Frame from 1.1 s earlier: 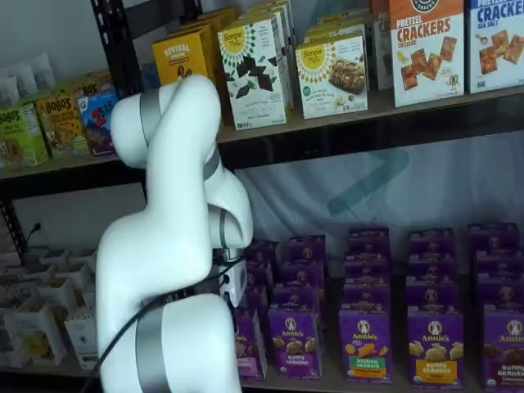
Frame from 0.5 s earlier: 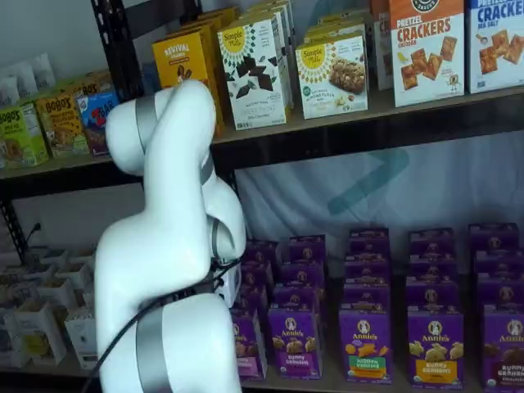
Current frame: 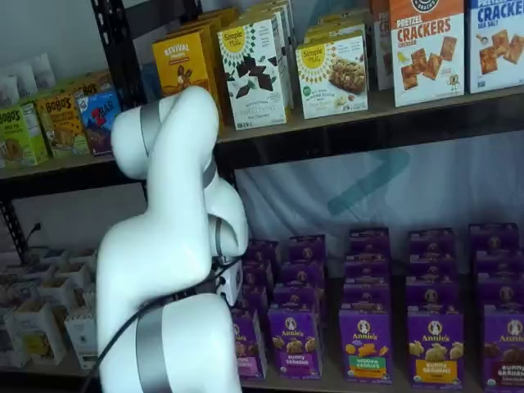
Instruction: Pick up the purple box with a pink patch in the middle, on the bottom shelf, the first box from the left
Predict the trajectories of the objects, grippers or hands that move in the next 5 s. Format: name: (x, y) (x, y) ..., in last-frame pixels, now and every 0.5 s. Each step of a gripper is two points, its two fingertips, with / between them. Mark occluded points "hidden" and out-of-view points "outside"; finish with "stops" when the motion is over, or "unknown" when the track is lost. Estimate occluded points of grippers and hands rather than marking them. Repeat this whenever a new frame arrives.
gripper: (230, 325)/(239, 300) (234, 323)/(243, 298) (236, 327)/(244, 302) (236, 335)/(245, 310) (239, 338)/(247, 313) (241, 339)/(248, 314) (241, 337)/(248, 317) (241, 336)/(247, 319) (241, 335)/(244, 323) (239, 336)/(243, 324) (239, 335)/(242, 327)

